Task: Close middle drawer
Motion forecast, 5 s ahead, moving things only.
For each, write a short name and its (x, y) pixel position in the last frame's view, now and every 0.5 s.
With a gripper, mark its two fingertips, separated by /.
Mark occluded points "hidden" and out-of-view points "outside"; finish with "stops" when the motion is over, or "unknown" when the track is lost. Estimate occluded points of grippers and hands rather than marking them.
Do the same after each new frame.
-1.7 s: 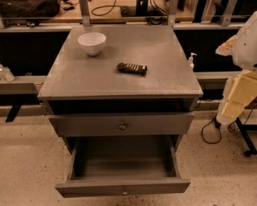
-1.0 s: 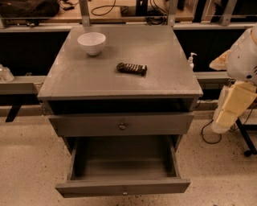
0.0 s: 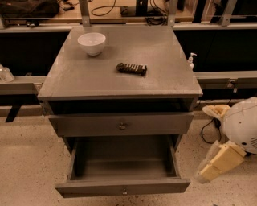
robot gripper: (203, 109)/(199, 180) (192, 117)/(195, 192) (187, 118)/(194, 196) (182, 123)/(189, 198) (169, 140)/(175, 204) (171, 153)/(178, 204) (165, 159)/(172, 204) (158, 170)/(164, 204) (154, 187)/(157, 204) (151, 199)/(152, 204) (147, 202)/(147, 204)

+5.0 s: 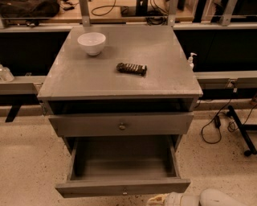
grey wooden drawer with knob: (123, 167) (123, 167) (123, 167) (123, 165) (123, 161) (123, 158) (123, 154) (123, 151) (123, 149) (123, 146) (123, 143)
robot gripper: (147, 202)/(147, 204) (144, 201)/(144, 204) (141, 201)/(141, 204) (138, 198)/(138, 201) (137, 194)/(137, 197) (136, 189)/(136, 192) (134, 186)/(134, 189) (133, 184)/(133, 187) (133, 180)/(133, 183) (133, 174)/(133, 177) (134, 169)/(134, 172)

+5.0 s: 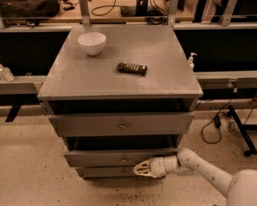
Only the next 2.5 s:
grey wooden drawer with knob: (123, 143) (123, 141) (123, 140) stops
robot gripper: (134, 169)/(134, 172) (134, 166)/(134, 169) (135, 164)/(135, 167) (135, 161)/(135, 164) (135, 162)/(135, 165) (134, 164)/(134, 167)

